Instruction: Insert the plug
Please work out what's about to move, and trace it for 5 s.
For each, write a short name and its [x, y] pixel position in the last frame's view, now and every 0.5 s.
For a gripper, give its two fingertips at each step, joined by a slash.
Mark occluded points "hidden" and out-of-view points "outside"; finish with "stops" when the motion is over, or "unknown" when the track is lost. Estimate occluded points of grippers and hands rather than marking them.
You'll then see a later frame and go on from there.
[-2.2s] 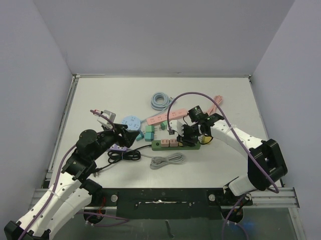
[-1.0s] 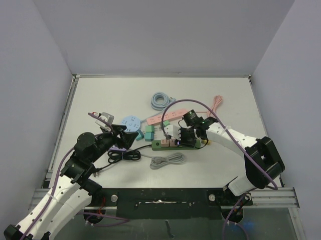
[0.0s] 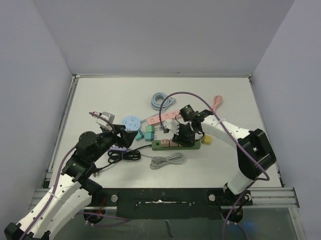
yellow plug adapter: [206, 140] [206, 140] [206, 140] [206, 140] [206, 140] [206, 140] [206, 140] [206, 140] [203, 136] [187, 130] [165, 125]
left gripper: [138, 132]/[125, 127] [138, 131]/[125, 127] [137, 131]/[124, 127] [137, 132]/[124, 127] [138, 133]/[125, 126] [140, 133]/[126, 124] [140, 134]/[127, 124] [142, 133]/[128, 123] [145, 132]/[129, 121] [149, 127]/[130, 117] [154, 123]/[132, 113]
right gripper: [183, 146]/[175, 140] [182, 146]/[174, 140] [181, 146]/[173, 141] [183, 146]/[174, 140] [199, 140]/[186, 130] [219, 133]/[205, 130] [211, 140]/[201, 136] [209, 140]/[200, 136] [206, 137]/[198, 134] [190, 132]/[182, 128] [165, 128]/[160, 121]

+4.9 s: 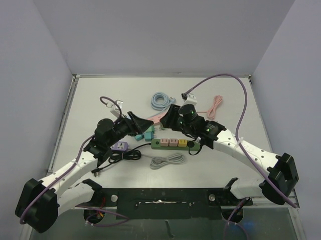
yellow plug adapter: [165, 125] hidden [162, 124] [158, 123] [158, 122] [160, 121] [180, 117] hidden hidden hidden hidden
left gripper: [153, 122]/[131, 112] [160, 128]/[138, 116] [157, 127]/[135, 116] [156, 126]/[152, 123] [156, 124]/[153, 121] [155, 124]/[152, 121] [148, 129]/[143, 127] [136, 132]/[121, 124] [129, 130]/[115, 123] [126, 128]/[112, 123] [125, 128]/[112, 123]
right gripper: [166, 128]/[160, 121] [162, 128]/[156, 121] [164, 129]/[150, 121] [169, 130]/[158, 119] [163, 125]/[156, 119] [160, 124]/[158, 120] [183, 122]/[179, 116] [197, 141]/[187, 130] [196, 143]/[186, 135] [193, 145]/[185, 139] [193, 145]/[184, 139]

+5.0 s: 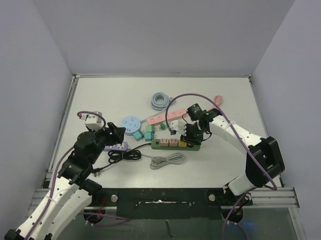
left gripper: [125, 128]/[112, 123] [125, 128]/[111, 123] [125, 129]/[110, 124] [125, 129]/[110, 124] [125, 130]/[110, 125] [125, 130]/[110, 125] [125, 130]/[110, 125] [125, 130]/[110, 125] [127, 130]/[112, 124] [132, 133]/[120, 122] [136, 137]/[125, 122]
right gripper: [193, 145]/[184, 139] [193, 145]/[184, 140] [192, 146]/[184, 141] [192, 147]/[184, 141] [195, 148]/[186, 142] [195, 147]/[186, 141] [195, 147]/[186, 140] [194, 147]/[185, 140] [196, 147]/[185, 140] [197, 139]/[183, 132] [186, 128]/[175, 126]

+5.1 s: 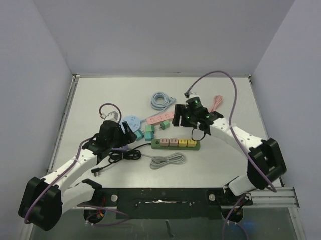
teal plug adapter: [138, 135] [138, 135] [138, 135] hidden hidden hidden hidden hidden [145, 148] [147, 149] hidden
left gripper: [137, 137]/[126, 122] [116, 127]/[101, 119] [109, 127]/[93, 121] [110, 127]/[94, 121] [120, 129]/[98, 122] [136, 129]/[112, 117] [141, 132]/[117, 118] [141, 135]/[120, 120] [138, 136]/[119, 122] [129, 136]/[111, 124] [123, 136]/[106, 125]
right gripper: [185, 127]/[174, 125] [143, 130]/[134, 131] [142, 135]/[133, 137] [142, 137]/[133, 140] [146, 139]/[139, 141] [146, 149]/[139, 141] [146, 150]/[138, 141] [147, 152]/[138, 142] [149, 151]/[139, 144] [152, 148]/[142, 147] [149, 155]/[135, 147]

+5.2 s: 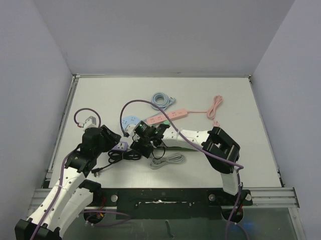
teal plug adapter: hidden hidden hidden hidden hidden [143, 120] [142, 118] [143, 116] [146, 120] [147, 127] [147, 130]
left gripper: [121, 136]/[104, 125] [120, 136]/[104, 125] [120, 136]/[102, 125] [123, 134]/[104, 123] [132, 130]/[110, 122] [141, 126]/[124, 121] [144, 122]/[136, 120] [146, 120]/[138, 117] [147, 124]/[142, 120] [148, 131]/[144, 125] [149, 134]/[145, 129]
right gripper: [148, 157]/[132, 147] [147, 154]/[131, 146] [147, 154]/[130, 145] [148, 140]/[138, 132] [149, 127]/[143, 120] [148, 124]/[142, 115] [147, 122]/[142, 113] [149, 123]/[144, 112] [156, 132]/[158, 117] [158, 141]/[166, 121] [153, 146]/[157, 119]

